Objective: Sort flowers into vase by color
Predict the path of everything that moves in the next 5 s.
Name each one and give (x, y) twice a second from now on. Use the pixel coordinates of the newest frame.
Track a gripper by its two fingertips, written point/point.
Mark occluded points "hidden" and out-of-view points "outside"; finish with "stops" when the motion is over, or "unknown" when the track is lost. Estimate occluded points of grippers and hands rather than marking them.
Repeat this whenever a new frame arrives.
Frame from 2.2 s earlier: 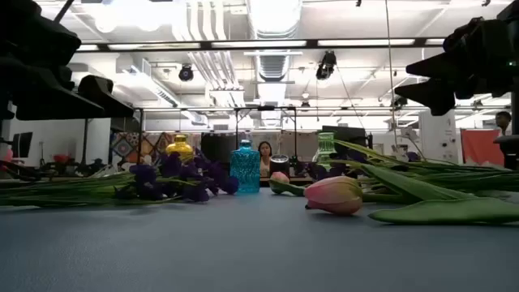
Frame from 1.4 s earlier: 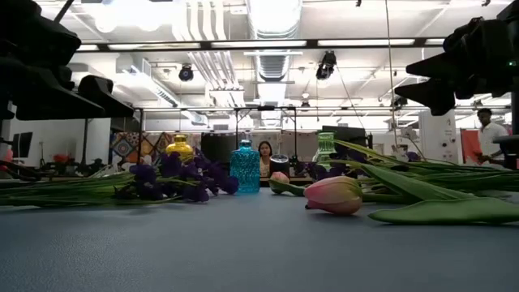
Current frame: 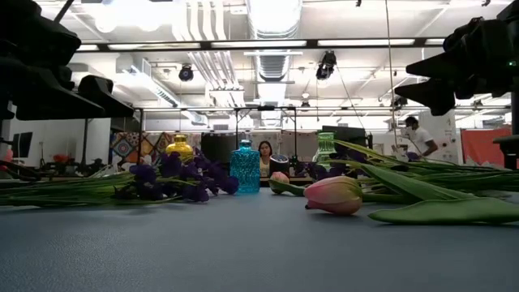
robot's left gripper: (131, 114)/(104, 115) (131, 114)/(104, 115) (131, 114)/(104, 115) (133, 30)/(101, 6) outside (148, 65)/(142, 33) (156, 79)/(158, 63) (177, 56)/(178, 46) (179, 65)/(181, 59) (180, 65)/(183, 59) (182, 60)/(186, 55)
robot's right gripper: (407, 78)/(397, 97) (407, 78)/(397, 98) (407, 78)/(397, 98) (405, 63)/(396, 86) (396, 38)/(388, 68) (383, 47)/(383, 75) (385, 58)/(398, 91) (449, 77)/(469, 113) (460, 131)/(471, 147) (473, 174)/(481, 176) (470, 175)/(472, 176)

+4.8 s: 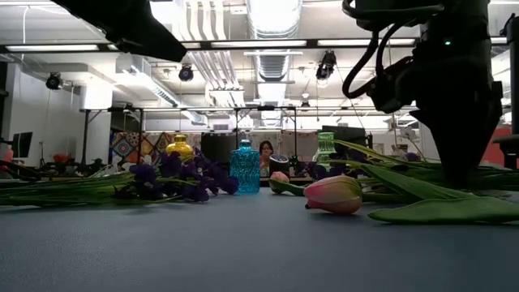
purple flower bunch: (385, 168) (387, 162) (391, 84) (441, 18) (351, 7) (289, 13) (312, 27) (323, 38) (323, 47) (324, 59) (325, 71)
robot's left gripper: (182, 60)/(186, 55) (182, 60)/(186, 54) (184, 57)/(189, 50) (187, 48)/(192, 37) (192, 39)/(188, 25) (176, 62)/(176, 54) (165, 74)/(167, 67) (166, 73)/(169, 66) stops
robot's right gripper: (467, 173)/(473, 174) (467, 166)/(467, 166) (410, 68)/(410, 68) outside outside outside (317, 30)/(317, 31) (318, 50)/(319, 50) (318, 60)/(319, 60) (319, 73)/(327, 74) (325, 82)/(341, 85)

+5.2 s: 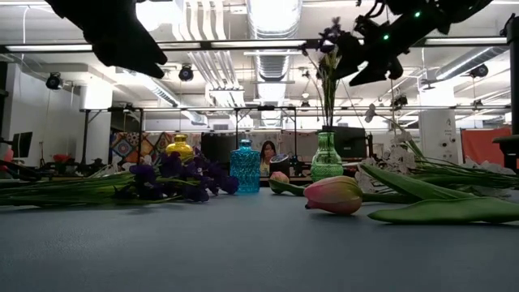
white flower bunch: (105, 174) (105, 174) (105, 174) (106, 174) (110, 171) (132, 133) (177, 19) (174, 20) (182, 45) (189, 65) (189, 79)
robot's left gripper: (163, 77)/(166, 65) (79, 135)/(103, 130) (64, 170)/(90, 176) (69, 191)/(84, 197) (78, 193)/(78, 193) (120, 132)/(121, 132) (184, 17)/(184, 17) (177, 30)/(177, 30) (183, 66)/(184, 65) (190, 81)/(190, 81) (187, 94)/(192, 91)
robot's right gripper: (332, 79)/(349, 85) (341, 76)/(358, 85) (338, 71)/(354, 81) (337, 67)/(351, 78) (336, 64)/(350, 76) stops

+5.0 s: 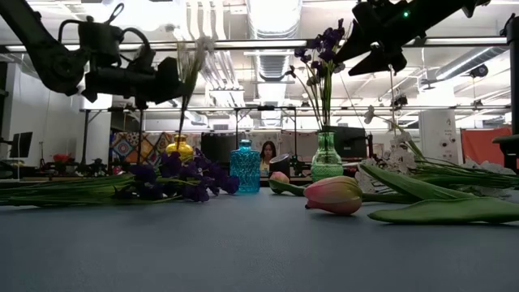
white flower bunch: (189, 79) (193, 99) stops
pink tulip: (302, 187) (302, 187) (302, 187) (302, 187) (302, 187) (301, 187) (299, 186) (293, 171) (268, 96) (250, 36) (254, 34)
robot's left gripper: (187, 94)/(192, 91) (178, 107)/(186, 100) (170, 103)/(174, 93) (169, 84)/(172, 72) (169, 95)/(173, 86) (178, 63)/(182, 55) (181, 62)/(185, 56) (180, 63)/(185, 57) (174, 77)/(177, 73) stops
robot's right gripper: (333, 61)/(347, 73) (333, 62)/(347, 74) (333, 43)/(342, 63) (326, 60)/(332, 82) (304, 130)/(317, 137) (298, 187)/(314, 183) (306, 199)/(314, 199) (299, 170)/(299, 170) (248, 78)/(249, 79) outside (261, 7)/(261, 7)

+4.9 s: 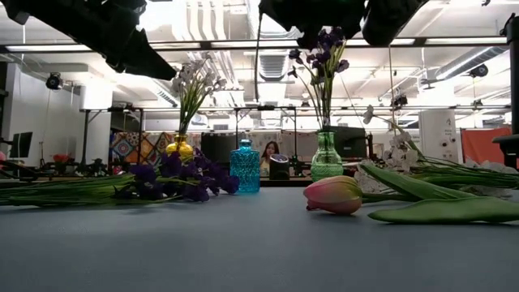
pink tulip: (259, 32) (237, 42) (233, 51) (236, 61) (237, 67) (233, 65) (233, 64) (234, 67) (236, 70) (227, 65) (219, 56)
robot's right gripper: (262, 7)/(262, 7) (240, 11)/(240, 11) (233, 25)/(233, 25) (236, 32)/(236, 32) (237, 43)/(237, 43) (228, 37)/(228, 37) (231, 40)/(231, 40) (231, 47)/(231, 47) (233, 48)/(233, 48) (228, 48)/(229, 49) (210, 26)/(210, 26)

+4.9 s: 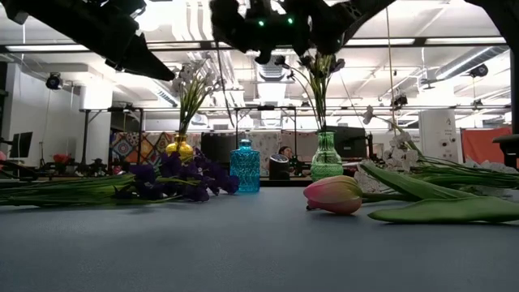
pink tulip: (221, 62) (213, 44) (209, 60) (215, 70) (218, 77) (221, 83) (224, 88) (229, 100) (238, 113) stops
robot's right gripper: (215, 32)/(215, 33) (210, 16)/(210, 16) (205, 31)/(205, 31) (208, 44)/(208, 44) (210, 49)/(210, 49) (212, 56)/(212, 56) (216, 61)/(216, 61) (218, 59)/(223, 60) (216, 45)/(227, 47) outside/(222, 1) outside

